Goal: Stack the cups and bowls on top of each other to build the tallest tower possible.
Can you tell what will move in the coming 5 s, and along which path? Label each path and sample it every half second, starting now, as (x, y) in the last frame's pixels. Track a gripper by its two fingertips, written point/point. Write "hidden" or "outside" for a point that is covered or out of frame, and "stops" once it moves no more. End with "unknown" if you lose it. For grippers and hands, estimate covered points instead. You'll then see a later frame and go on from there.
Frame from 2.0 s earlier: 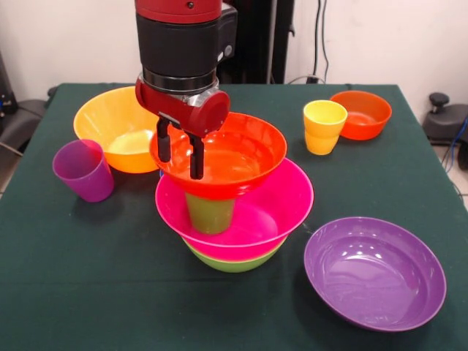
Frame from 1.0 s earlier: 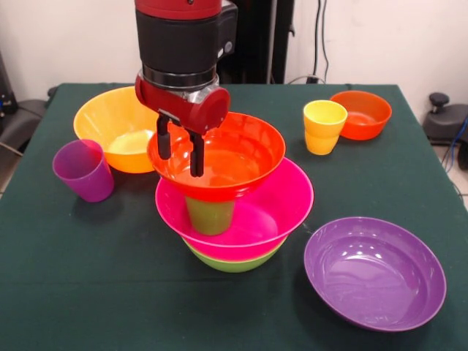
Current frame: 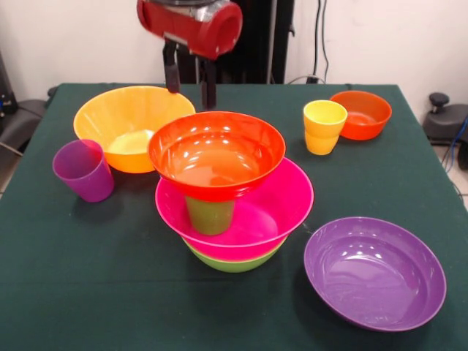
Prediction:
gripper: (203, 107)/(177, 94) (210, 35)/(181, 24) outside outside (263, 9)/outside (311, 22)/(276, 13) (298, 35)/(267, 25) (293, 40)/(266, 30) (318, 45)/(293, 36) (325, 55)/(301, 46) (319, 73)/(297, 64)

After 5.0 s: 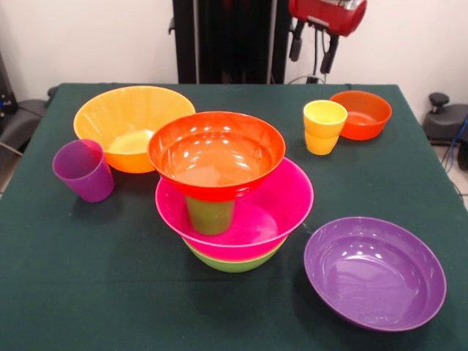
gripper: (321, 70)/(298, 60) (316, 82)/(295, 72) (314, 90)/(294, 80) (313, 101)/(292, 91) (311, 108)/(291, 97) (313, 109)/(294, 98) (323, 112)/(304, 101) (319, 122)/(300, 111) (316, 129)/(297, 118) (307, 125)/(298, 120) (297, 121)/(297, 121)

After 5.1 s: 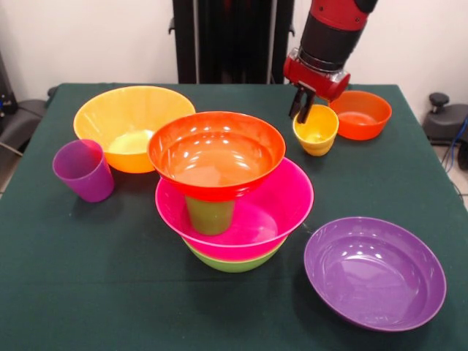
yellow cup: (316, 129) (312, 128) (291, 122) (285, 98) (327, 55) (338, 28) (278, 29) (229, 44) (236, 66) (226, 83) (179, 88)
gripper: (296, 121)/(296, 121) (293, 119)/(293, 119) (272, 110)/(272, 110) (256, 92)/(256, 92) (300, 46)/(300, 46) (320, 16)/(320, 16) (252, 14)/(252, 14) (196, 28)/(196, 28) (206, 51)/(206, 51) (201, 71)/(201, 71) (146, 69)/(146, 69)

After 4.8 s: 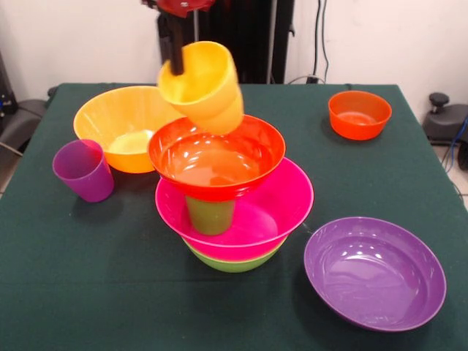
yellow cup: (203, 88) (143, 88) (168, 101) (180, 108) (179, 113) (181, 120) (210, 129) (220, 136) (221, 140) (206, 141) (198, 140)
gripper: (175, 72)/(175, 72) (116, 70)/(116, 70) (136, 86)/(136, 86) (155, 91)/(155, 91) (147, 97)/(147, 97) (151, 102)/(151, 102) (179, 112)/(179, 112) (196, 121)/(196, 121) (197, 127)/(197, 127) (184, 126)/(184, 126) (173, 125)/(173, 125)

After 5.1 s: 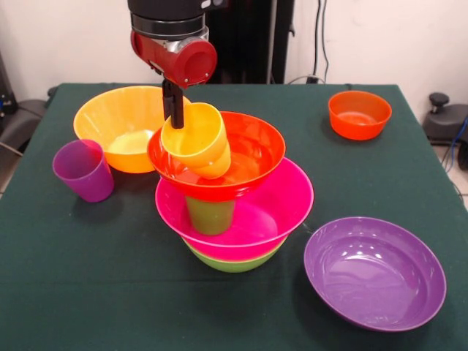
yellow cup: (197, 140) (197, 140) (196, 140) (199, 135) (219, 133) (219, 139) (178, 149) (177, 148) (196, 146) (200, 144) (175, 149)
gripper: (173, 125)/(173, 125) (173, 125)/(173, 125) (173, 126)/(173, 126) (171, 120)/(171, 120) (195, 117)/(195, 117) (201, 127)/(201, 127) (150, 134)/(150, 134) (146, 133)/(146, 133) (169, 130)/(169, 130) (179, 127)/(179, 127) (147, 130)/(147, 130)

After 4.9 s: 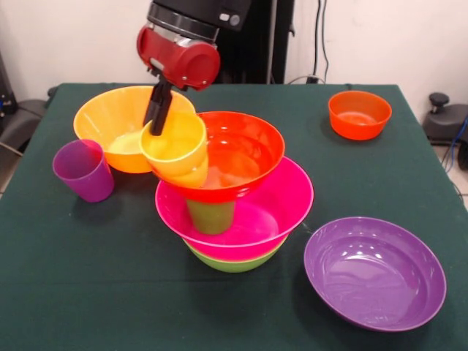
yellow cup: (175, 149) (172, 149) (196, 142) (212, 135) (211, 133) (206, 134) (202, 135) (199, 137) (199, 137) (200, 137) (192, 143)
large orange bowl: (215, 157) (212, 157) (214, 157) (216, 157) (216, 157) (216, 157) (216, 157) (216, 157) (216, 157) (216, 157) (205, 157)
gripper: (151, 130)/(151, 130) (145, 130)/(145, 130) (184, 120)/(184, 120) (195, 114)/(195, 114) (193, 112)/(193, 112) (187, 111)/(187, 111) (184, 112)/(184, 112) (182, 113)/(182, 113) (181, 114)/(181, 114) (182, 114)/(182, 114) (181, 121)/(181, 121)

